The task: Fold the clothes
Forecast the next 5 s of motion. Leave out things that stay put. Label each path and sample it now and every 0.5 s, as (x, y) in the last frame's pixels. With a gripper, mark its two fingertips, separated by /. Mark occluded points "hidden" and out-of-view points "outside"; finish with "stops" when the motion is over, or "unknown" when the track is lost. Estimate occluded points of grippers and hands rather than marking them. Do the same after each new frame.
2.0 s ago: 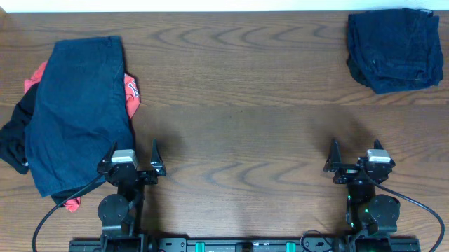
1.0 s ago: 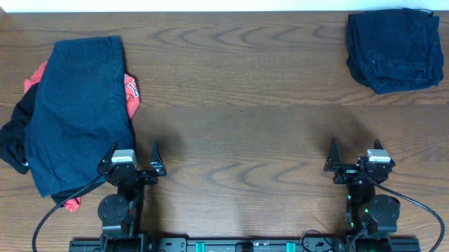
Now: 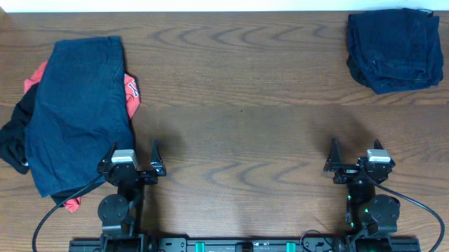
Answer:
robot's left gripper: (119, 143)/(155, 141) (119, 143)/(155, 141) (119, 143)/(155, 141) (119, 143)/(155, 141) (119, 143)/(155, 141) (119, 143)/(155, 141) (116, 144)/(153, 141) (116, 144)/(153, 140) (115, 144)/(152, 140) (114, 145)/(151, 141) (103, 130)/(144, 126)
robot's right gripper: (335, 139)/(374, 141) (335, 139)/(374, 141) (335, 139)/(374, 141) (335, 139)/(374, 141) (335, 139)/(374, 141) (335, 139)/(374, 141) (336, 139)/(375, 141) (336, 139)/(375, 141) (336, 138)/(376, 140) (335, 137)/(376, 139) (336, 127)/(379, 124)

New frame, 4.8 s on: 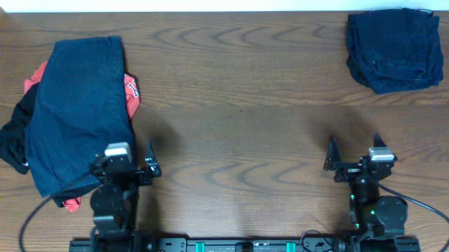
navy blue shorts: (81, 118) (81, 118) (81, 118) (81, 118) (81, 118) (81, 118) (81, 118) (83, 116) (127, 122) (183, 130) (203, 137)
robot's left gripper: (111, 145)/(149, 141) (108, 106)/(149, 104) (119, 65)/(157, 62) (91, 40)/(128, 34) (56, 67)/(88, 55) (102, 70)/(129, 67) (110, 65)/(121, 65) (100, 47)/(100, 47) (137, 30)/(138, 30) (225, 63)/(226, 63) (234, 78)/(235, 78)
robot's right gripper: (333, 136)/(374, 134) (328, 106)/(370, 99) (309, 78)/(344, 71) (299, 76)/(330, 69) (299, 85)/(330, 79) (299, 90)/(331, 85) (301, 91)/(333, 87) (303, 89)/(332, 85) (305, 89)/(330, 86) (305, 91)/(326, 88) (279, 66)/(294, 69)

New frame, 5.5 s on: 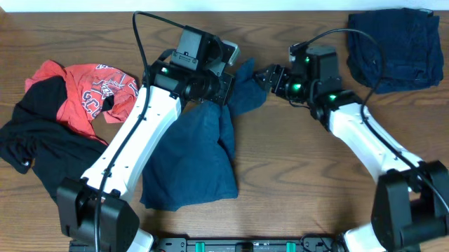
navy blue shorts: (199, 144) (199, 145) (207, 157) (233, 142) (260, 126) (294, 124) (256, 101) (190, 69) (209, 130) (222, 148) (222, 148)
robot's left gripper: (230, 86)/(231, 86) (233, 87)/(233, 87) (223, 74)/(247, 85) (224, 72)/(248, 88) (171, 50)/(200, 58) (142, 35)/(175, 41) (135, 30)/(165, 35) (62, 41)/(92, 33) (72, 43)/(102, 35) (130, 57)/(159, 64) (143, 96)/(166, 102)
robot's right gripper: (253, 75)/(268, 83) (257, 89)/(257, 89) (281, 114)/(281, 114) (297, 111)/(297, 111) (305, 64)/(305, 64) (326, 57)/(326, 57) (268, 38)/(268, 38) (204, 2)/(204, 2) (270, 60)/(274, 60) (276, 75)/(281, 74) (288, 82)/(301, 81)

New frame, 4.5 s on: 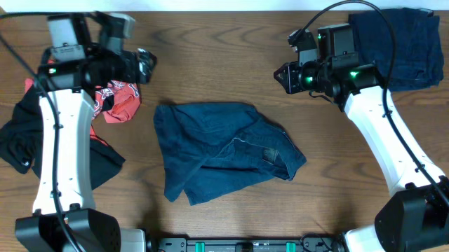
navy blue shorts: (222, 148) (222, 148) (222, 148) (222, 148) (223, 146) (220, 137) (217, 132) (217, 132) (217, 132) (230, 118) (245, 110)
robot's left gripper: (130, 57)/(159, 64) (143, 96)/(166, 102) (145, 129)/(170, 126) (156, 139)/(175, 133) (177, 140)/(178, 139) (178, 111)/(179, 111) (178, 106)/(179, 106) (178, 106)/(179, 106) (178, 106)/(179, 106) (165, 85)/(166, 85) (138, 68)/(139, 68)
robot's right gripper: (276, 75)/(281, 74) (288, 82)/(301, 81) (287, 84)/(301, 84) (287, 86)/(302, 86) (285, 95)/(297, 95) (273, 130)/(286, 129) (256, 169)/(274, 167) (272, 167)/(289, 170) (279, 165)/(279, 165) (307, 115)/(307, 115) (352, 79)/(352, 79)

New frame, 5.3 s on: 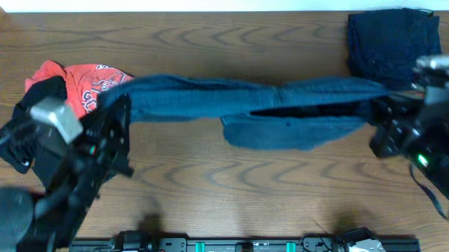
navy blue shorts: (254, 107) (248, 111) (243, 116) (239, 117) (239, 108) (239, 106) (239, 106) (239, 106) (256, 94) (267, 88) (267, 88)
robot's left gripper: (124, 96)/(125, 96) (140, 97)/(141, 97) (158, 71)/(159, 71) (177, 54)/(180, 53) (166, 43)/(195, 40) (164, 68)/(193, 67) (121, 78)/(159, 75) (116, 84)/(154, 79) (116, 85)/(155, 80) (129, 72)/(165, 70) (158, 49)/(187, 50)
robot's right gripper: (376, 98)/(376, 98) (374, 106)/(374, 106) (321, 60)/(321, 60) (301, 44)/(301, 44) (283, 28)/(312, 27) (263, 72)/(292, 68) (224, 113)/(253, 104) (232, 116)/(259, 104) (253, 92)/(274, 72) (262, 92)/(286, 78) (256, 71)/(288, 50)

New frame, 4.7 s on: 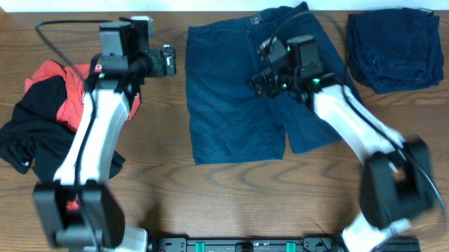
navy blue shorts: (267, 88) (267, 88) (267, 88) (267, 88) (267, 88) (267, 88) (259, 93) (250, 99) (245, 108) (241, 113) (240, 114)
robot's left gripper: (141, 52)/(175, 52) (163, 43)/(189, 45) (175, 53)/(197, 56) (179, 65)/(193, 65) (185, 67)/(198, 68) (183, 69)/(193, 69) (189, 72)/(190, 72) (172, 92)/(173, 92) (171, 121)/(172, 121) (152, 126)/(169, 123) (134, 86)/(161, 82)
robot's right gripper: (248, 80)/(274, 64) (261, 82)/(293, 63) (262, 86)/(294, 67) (262, 87)/(294, 68) (261, 88)/(293, 69) (260, 90)/(292, 71) (260, 90)/(292, 72) (263, 88)/(295, 74) (260, 94)/(290, 86) (269, 94)/(301, 90) (281, 99)/(289, 98)

